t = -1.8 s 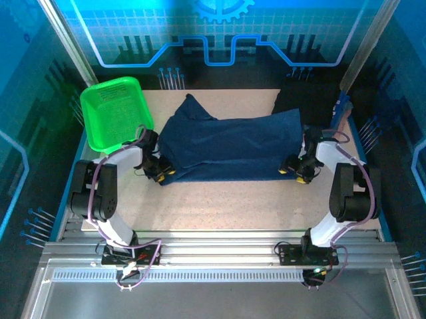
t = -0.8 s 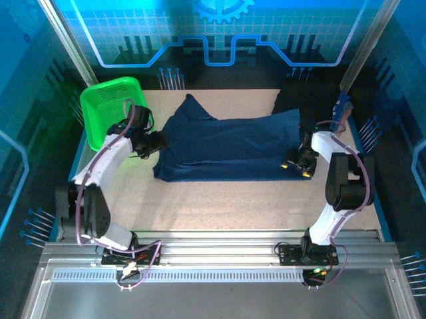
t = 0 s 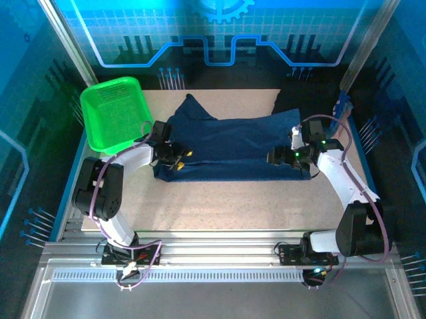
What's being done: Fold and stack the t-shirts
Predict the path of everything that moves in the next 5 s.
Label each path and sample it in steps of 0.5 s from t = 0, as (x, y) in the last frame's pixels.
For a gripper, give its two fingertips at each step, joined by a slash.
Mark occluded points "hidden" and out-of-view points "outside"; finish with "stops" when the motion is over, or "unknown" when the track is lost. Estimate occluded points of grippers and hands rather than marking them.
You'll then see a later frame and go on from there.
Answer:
left gripper: (179, 168)/(191, 154) (179, 173)/(191, 157) (179, 176)/(191, 160) (181, 170)/(189, 161) (186, 152)/(190, 148) (195, 140)/(200, 136) (201, 138)/(208, 134) (186, 130)/(207, 118) (166, 168)/(185, 158) (163, 170)/(174, 164) (168, 164)/(180, 157)
right gripper: (274, 164)/(296, 168) (274, 165)/(297, 169) (274, 165)/(297, 169) (275, 166)/(297, 170) (274, 168)/(296, 173) (272, 173)/(293, 177) (270, 175)/(291, 179) (271, 174)/(293, 179) (275, 169)/(299, 177) (281, 171)/(300, 177) (278, 163)/(298, 170)

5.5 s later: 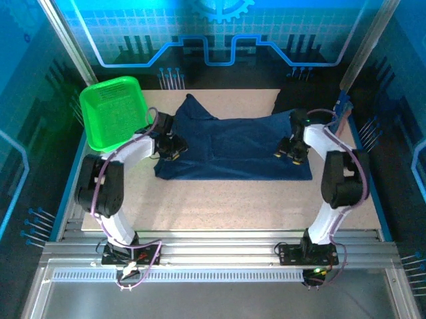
navy blue t-shirt: (228, 146) (226, 155) (222, 173) (219, 179) stops
left gripper: (174, 159)/(186, 150) (168, 178)/(179, 168) (159, 193)/(174, 178) (159, 181)/(177, 162) (171, 150)/(184, 134) (173, 148)/(184, 134) (173, 152)/(186, 138) (149, 153)/(165, 138) (138, 153)/(154, 137) (167, 151)/(181, 137) (174, 153)/(186, 140)
right gripper: (276, 156)/(296, 163) (272, 172)/(293, 180) (269, 187)/(293, 195) (266, 173)/(292, 181) (264, 143)/(286, 147) (266, 143)/(288, 148) (271, 148)/(292, 153) (274, 152)/(294, 157) (276, 155)/(295, 161) stops

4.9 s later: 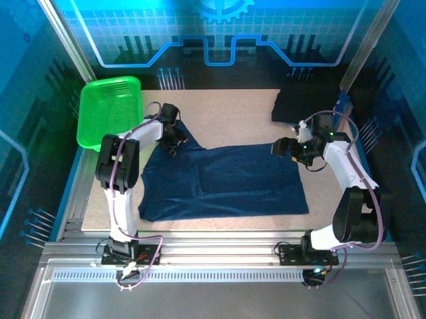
navy blue t-shirt: (219, 179) (219, 179) (219, 179) (219, 178) (219, 177) (219, 177) (220, 176) (220, 175) (221, 178) (222, 184) (222, 188)
left gripper: (174, 154)/(186, 141) (175, 151)/(185, 140) (177, 146)/(184, 140) (180, 136)/(186, 131) (182, 131)/(187, 127) (182, 130)/(187, 127) (181, 129)/(186, 125) (181, 128)/(185, 124) (177, 140)/(181, 136) (172, 160)/(177, 155) (171, 177)/(176, 173)
right gripper: (276, 154)/(295, 160) (276, 154)/(295, 160) (278, 151)/(298, 158) (281, 143)/(303, 152) (281, 140)/(299, 146) (283, 141)/(294, 144) (286, 139)/(292, 141) (288, 135)/(293, 137) (288, 142)/(294, 144) (288, 152)/(294, 154) (289, 162)/(295, 164)

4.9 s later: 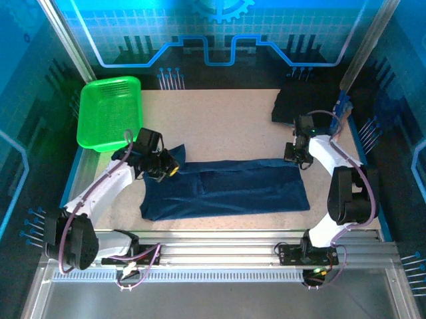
left gripper: (171, 175)/(176, 170) (168, 187)/(174, 183) (168, 200)/(174, 195) (162, 215)/(177, 198) (159, 196)/(176, 182) (155, 177)/(176, 165) (158, 177)/(173, 169) (162, 177)/(171, 172) (155, 182)/(161, 178) (138, 205)/(143, 201) (140, 211)/(144, 206)
right gripper: (289, 160)/(294, 162) (291, 168)/(296, 169) (292, 175)/(297, 177) (290, 179)/(308, 185) (278, 172)/(298, 178) (265, 166)/(288, 171) (263, 167)/(286, 172) (261, 168)/(284, 172) (256, 172)/(278, 176) stops

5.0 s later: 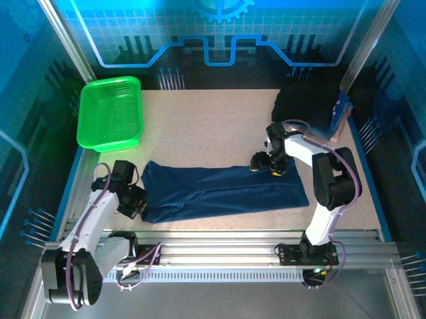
left gripper: (140, 211)/(144, 207) (138, 199)/(143, 195) (142, 205)/(149, 198) (144, 186)/(150, 181) (148, 185)/(152, 181) (147, 189)/(152, 185) (147, 194)/(152, 189) (145, 197)/(150, 192) (139, 192)/(143, 188) (140, 189)/(145, 184) (140, 189)/(145, 184)
right gripper: (253, 170)/(276, 175) (254, 170)/(276, 175) (237, 173)/(259, 172) (180, 200)/(195, 196) (162, 208)/(176, 201) (168, 206)/(178, 201) (174, 204)/(182, 201) (179, 202)/(184, 200) (171, 198)/(178, 196) (168, 196)/(181, 193) (166, 194)/(178, 191)

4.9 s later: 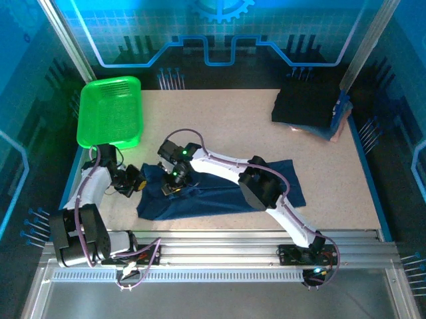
navy blue t-shirt: (218, 189) (218, 189) (218, 189) (218, 189) (218, 189) (218, 189) (218, 189) (218, 189) (218, 189) (217, 185) (215, 175)
left gripper: (140, 189)/(145, 184) (140, 190)/(145, 185) (141, 190)/(145, 185) (141, 193)/(146, 188) (142, 202)/(147, 197) (143, 210)/(149, 204) (136, 204)/(150, 189) (142, 190)/(160, 172) (154, 183)/(167, 171) (165, 171)/(172, 165) (177, 148)/(183, 143)
right gripper: (166, 194)/(178, 191) (170, 195)/(176, 193) (170, 192)/(176, 190) (175, 194)/(180, 192) (181, 200)/(187, 198) (183, 205)/(190, 203) (186, 211)/(199, 205) (216, 186)/(238, 182) (260, 175)/(279, 178) (271, 186)/(279, 188) (250, 197)/(258, 197)

